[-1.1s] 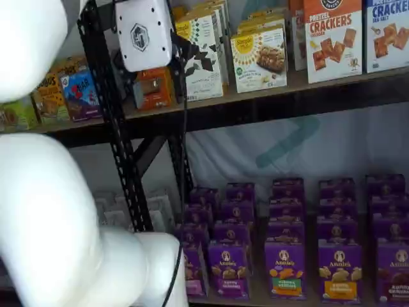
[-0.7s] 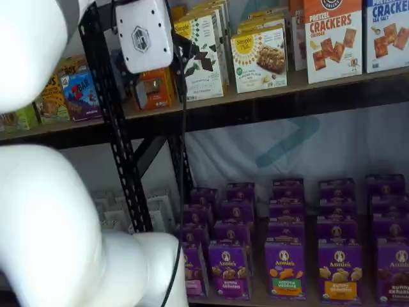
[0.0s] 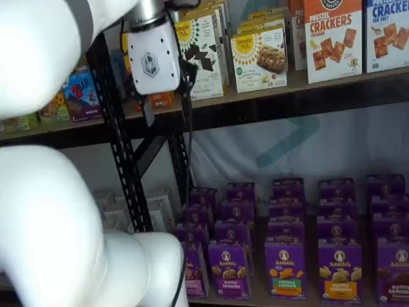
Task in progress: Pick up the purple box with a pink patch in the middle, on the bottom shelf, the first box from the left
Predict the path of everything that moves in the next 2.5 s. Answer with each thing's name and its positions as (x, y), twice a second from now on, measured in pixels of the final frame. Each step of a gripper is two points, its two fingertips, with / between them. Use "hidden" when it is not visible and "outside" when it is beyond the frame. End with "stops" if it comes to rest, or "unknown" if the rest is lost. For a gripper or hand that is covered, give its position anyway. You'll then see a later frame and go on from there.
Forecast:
gripper: (152, 121)/(186, 117) (164, 149)/(196, 145) (168, 189)/(199, 189) (171, 217)/(200, 218) (174, 238)/(201, 238) (172, 253)/(198, 254)

